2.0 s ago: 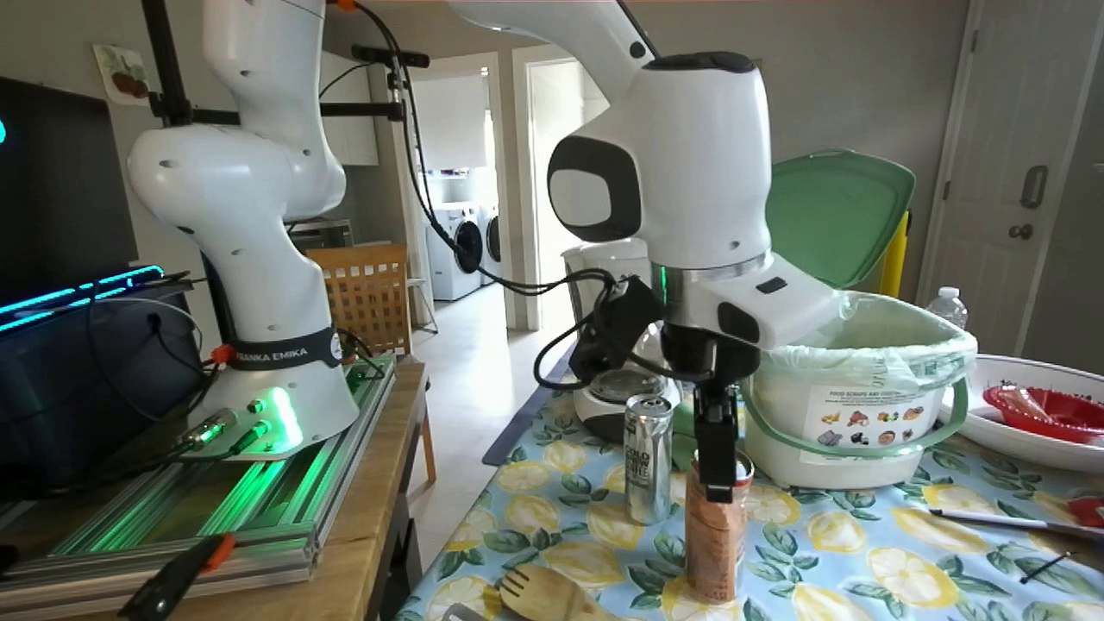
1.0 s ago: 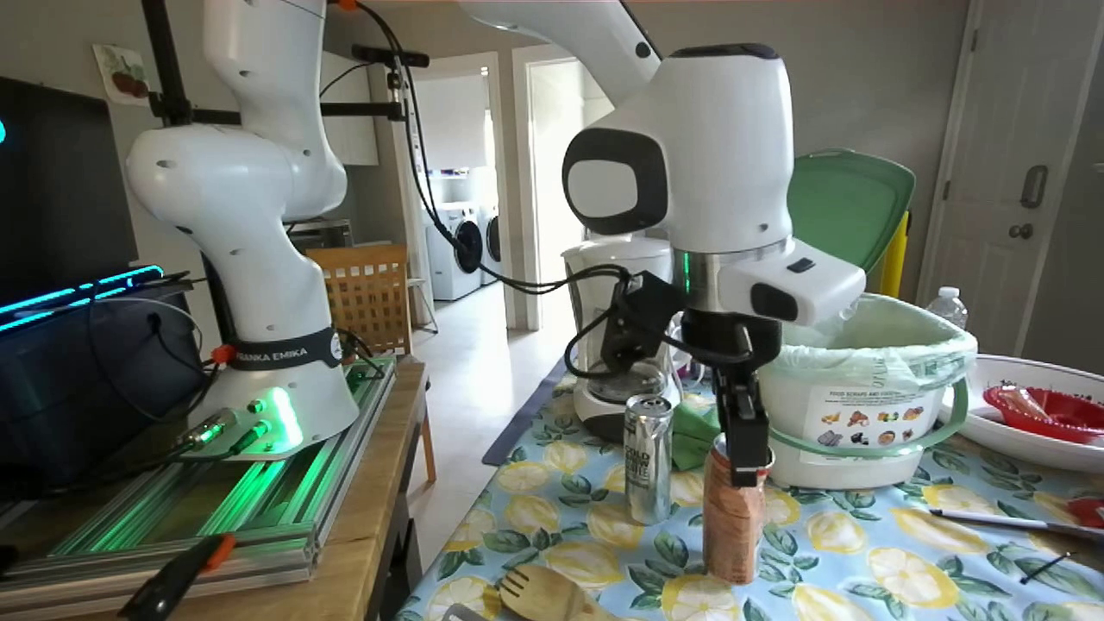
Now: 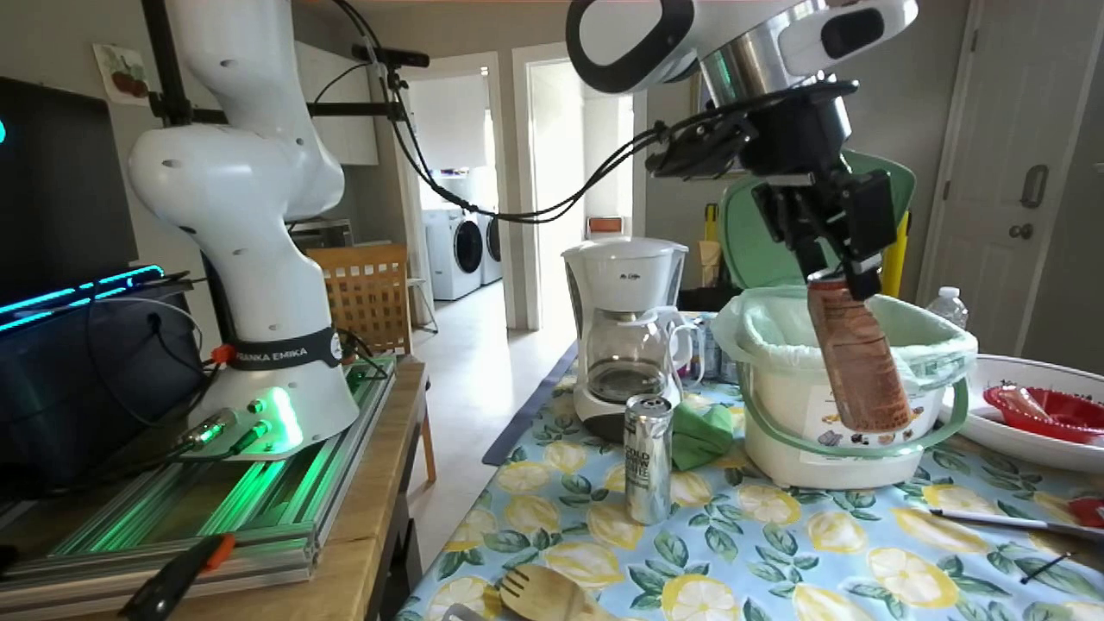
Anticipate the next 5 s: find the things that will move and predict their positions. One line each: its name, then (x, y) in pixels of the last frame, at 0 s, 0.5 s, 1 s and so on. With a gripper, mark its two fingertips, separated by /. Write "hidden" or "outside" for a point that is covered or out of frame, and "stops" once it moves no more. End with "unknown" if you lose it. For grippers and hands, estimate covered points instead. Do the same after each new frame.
orange can: (857, 352) (871, 285) (873, 248) (852, 262) (837, 274) hidden hidden hidden hidden hidden hidden
gripper: (865, 295)/(821, 283) (890, 220)/(841, 218) (882, 201)/(834, 201) (859, 227)/(815, 222) (856, 241)/(798, 232) (842, 254)/(783, 239) (761, 287)/(719, 255) (703, 333)/(670, 295) (660, 383)/(629, 343) (658, 408)/(625, 369) (671, 423)/(634, 385)

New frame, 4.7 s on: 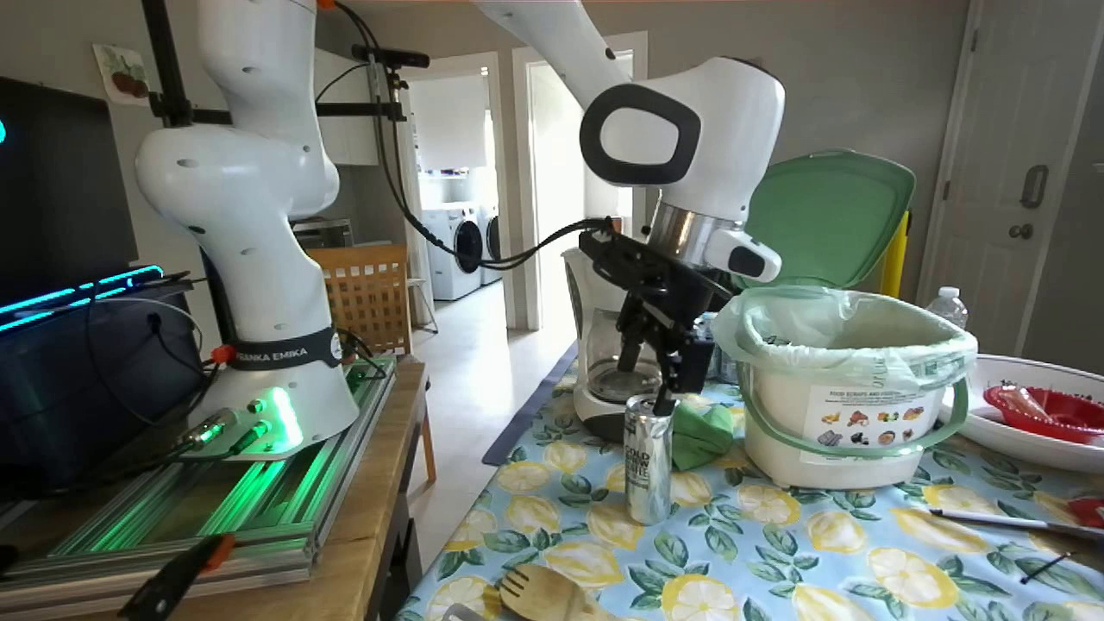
silver can: (647, 459) (647, 459) (647, 459) (653, 455) (686, 435) (747, 406) (823, 362) (877, 308) (883, 264) (867, 260) (849, 271)
gripper: (660, 414)/(626, 375) (673, 426)/(635, 388) (663, 428)/(635, 400) (662, 427)/(636, 402) (695, 395)/(664, 374) (752, 356)/(714, 341) (820, 309)/(772, 305) (871, 250)/(816, 256) (874, 208)/(824, 216) (865, 222)/(819, 224) (845, 241)/(803, 237)

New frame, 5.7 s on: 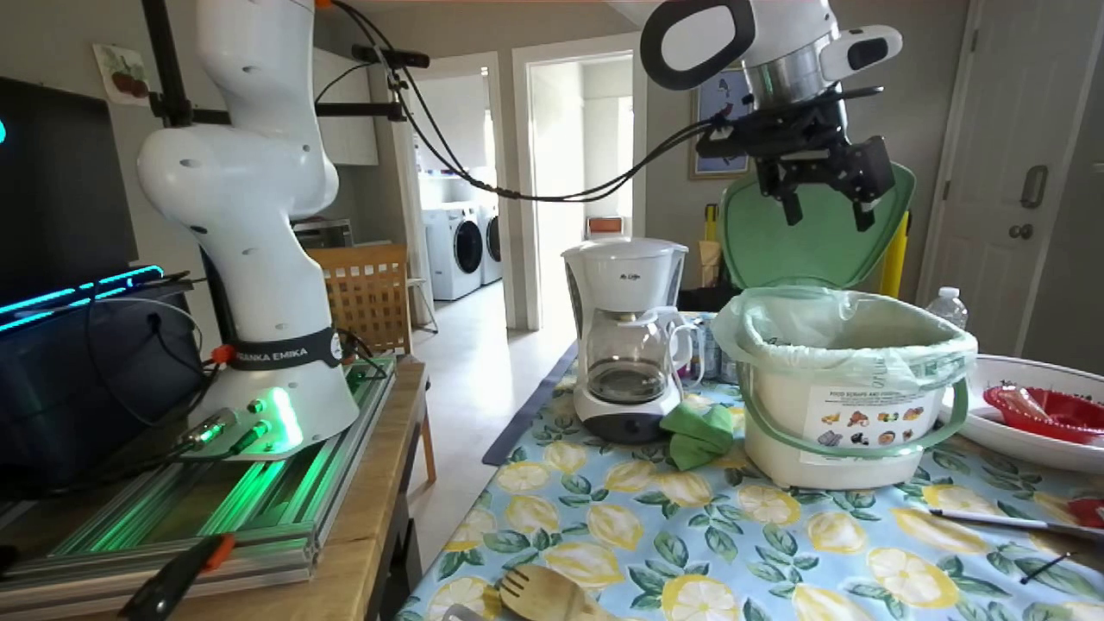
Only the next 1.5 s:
gripper: (864, 228)/(799, 223) (866, 204)/(811, 201) (827, 198)/(791, 193) (804, 192)/(774, 186)

